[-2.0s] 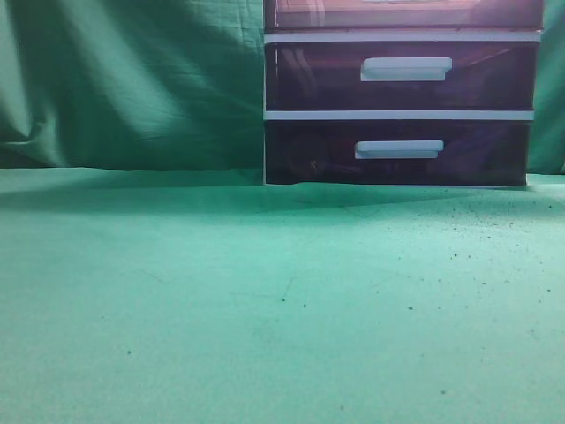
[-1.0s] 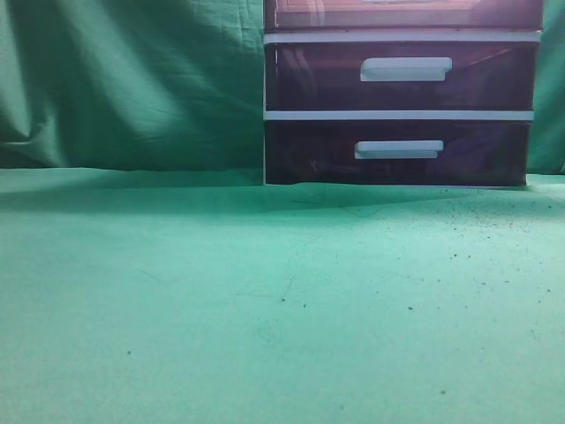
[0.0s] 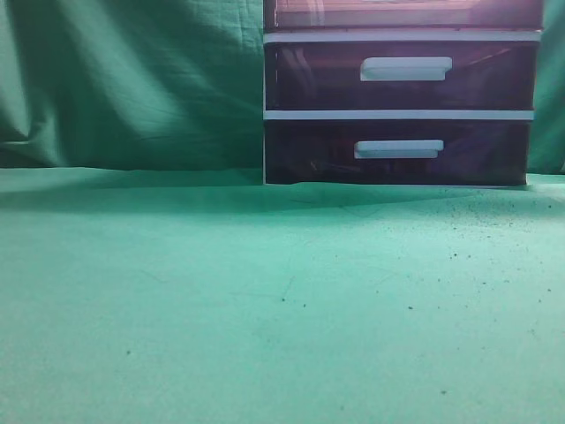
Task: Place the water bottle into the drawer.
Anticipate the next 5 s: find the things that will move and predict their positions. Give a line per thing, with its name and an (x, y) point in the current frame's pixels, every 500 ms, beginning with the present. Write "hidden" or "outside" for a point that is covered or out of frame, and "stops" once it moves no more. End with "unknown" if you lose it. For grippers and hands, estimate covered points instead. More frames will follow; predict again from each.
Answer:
clear plastic water bottle: hidden hidden hidden hidden hidden hidden hidden (37, 6) (37, 9) (36, 15) (35, 21)

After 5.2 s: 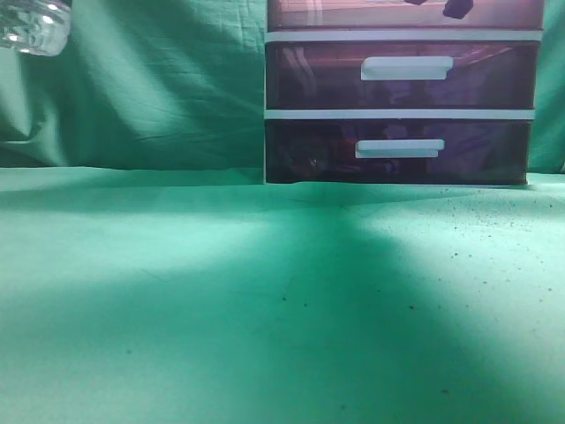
clear plastic water bottle: (34, 24) (43, 18) (52, 13) (61, 7) hidden hidden (303, 9) (307, 7) (337, 6) (405, 8) (394, 7)

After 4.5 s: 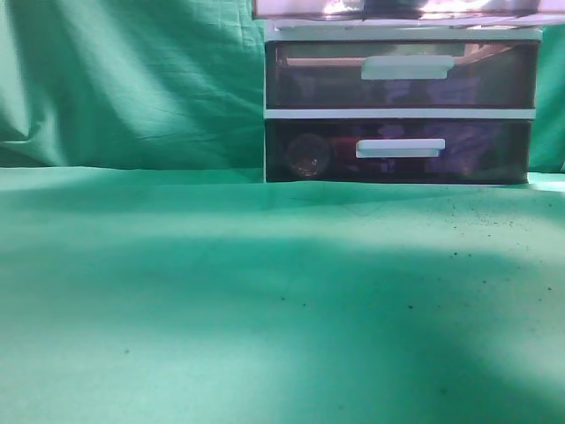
clear plastic water bottle: (408, 8) (393, 7) (382, 8) (378, 11) (375, 14) (375, 16) stops

